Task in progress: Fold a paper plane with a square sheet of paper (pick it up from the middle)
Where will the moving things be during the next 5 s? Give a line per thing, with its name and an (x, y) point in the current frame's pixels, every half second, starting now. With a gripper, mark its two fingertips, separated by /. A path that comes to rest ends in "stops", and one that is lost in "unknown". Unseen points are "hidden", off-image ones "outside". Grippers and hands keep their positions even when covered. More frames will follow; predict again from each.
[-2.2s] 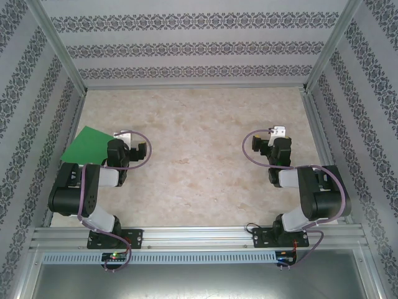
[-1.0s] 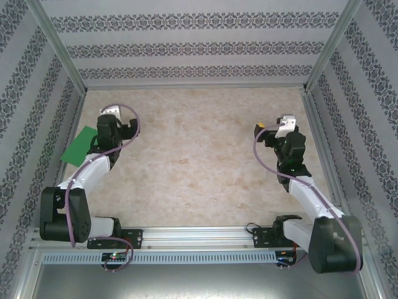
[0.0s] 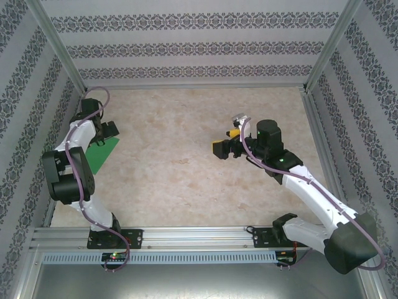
green square paper sheet: (90, 149) (91, 149) (91, 148) (98, 148) (118, 148) (151, 148) (181, 151) (197, 154) (200, 156) stops
robot's left gripper: (92, 142)/(112, 134) (87, 154)/(106, 144) (90, 153)/(108, 143) (95, 152)/(113, 143) (114, 152)/(133, 145) (143, 151)/(163, 149) (179, 153)/(198, 157) (193, 158)/(210, 166) (191, 151)/(210, 158) (160, 157)/(180, 158) (157, 164)/(175, 161)
robot's right gripper: (212, 143)/(226, 134) (209, 142)/(224, 133) (208, 141)/(223, 133) (208, 140)/(223, 132) (209, 140)/(224, 132) (214, 140)/(230, 135) (227, 142)/(244, 140) (233, 145)/(251, 144) (228, 145)/(245, 146) (209, 154)/(229, 153) (196, 152)/(217, 151)

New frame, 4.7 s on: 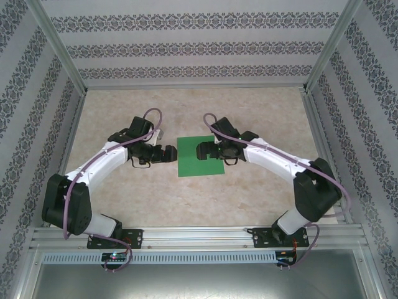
robot's left gripper: (157, 160)/(176, 158) (157, 166)/(175, 163) (157, 166)/(175, 162) (157, 165)/(175, 162) (157, 166)/(175, 163) stops
robot's right gripper: (201, 154)/(222, 153) (194, 153)/(214, 151) (189, 151)/(208, 150) (192, 154)/(210, 153) (193, 153)/(210, 152) (194, 152)/(207, 151) (191, 151)/(208, 150) (189, 152)/(207, 152) (190, 152)/(206, 152) (192, 151)/(203, 151) (196, 151)/(201, 150)

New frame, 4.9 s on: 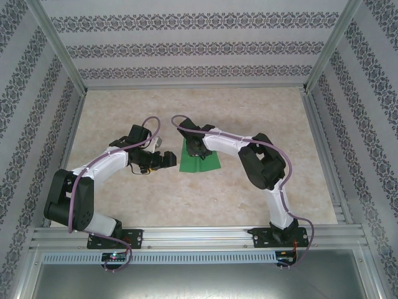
green square paper sheet: (199, 152) (192, 146) (189, 145) (193, 149) (197, 153) (201, 157) stops
robot's left gripper: (158, 168)/(175, 165) (154, 161)/(171, 158) (159, 154)/(174, 148) (175, 160)/(189, 155) (184, 157)/(195, 153) (187, 159)/(197, 156) (188, 159)/(198, 156) (190, 159)/(197, 156) stops
robot's right gripper: (196, 151)/(202, 151) (191, 143)/(194, 143) (192, 144)/(195, 145) (202, 156)/(204, 158) (205, 158)/(208, 160) (206, 156)/(210, 159) (207, 156)/(211, 159) (206, 156)/(211, 158) (205, 156)/(210, 159) (208, 149)/(215, 153) (207, 153)/(213, 156)

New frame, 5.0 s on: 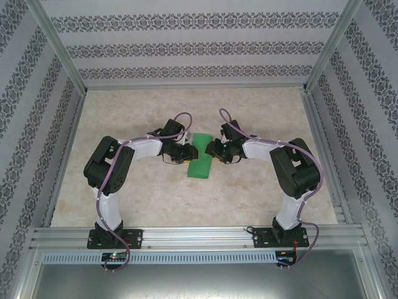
robot's left gripper: (192, 160)/(198, 158) (192, 160)/(198, 158) (190, 157)/(196, 156) (182, 153)/(189, 152) (179, 161)/(186, 160) (179, 164)/(187, 162) (178, 163)/(186, 162) (179, 164)/(187, 162) (183, 164)/(191, 162) (185, 164)/(192, 163) (186, 163)/(189, 163)

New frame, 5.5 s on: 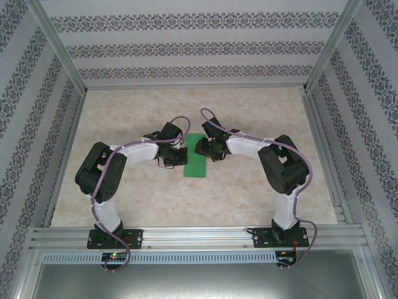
robot's left gripper: (185, 162)/(186, 162) (184, 163)/(184, 163) (185, 163)/(185, 163) (185, 163)/(186, 163) (185, 163)/(186, 163) (185, 163)/(186, 163) (185, 163)/(187, 163) (185, 162)/(187, 162) (182, 160)/(186, 160) (178, 154)/(183, 154) (175, 154)/(181, 153)

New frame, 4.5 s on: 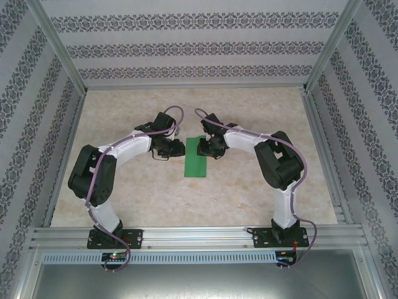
robot's left gripper: (177, 154)/(183, 154) (175, 154)/(181, 153) (176, 154)/(182, 153) (177, 155)/(183, 154) (181, 156)/(186, 155) (187, 157)/(191, 156) stops

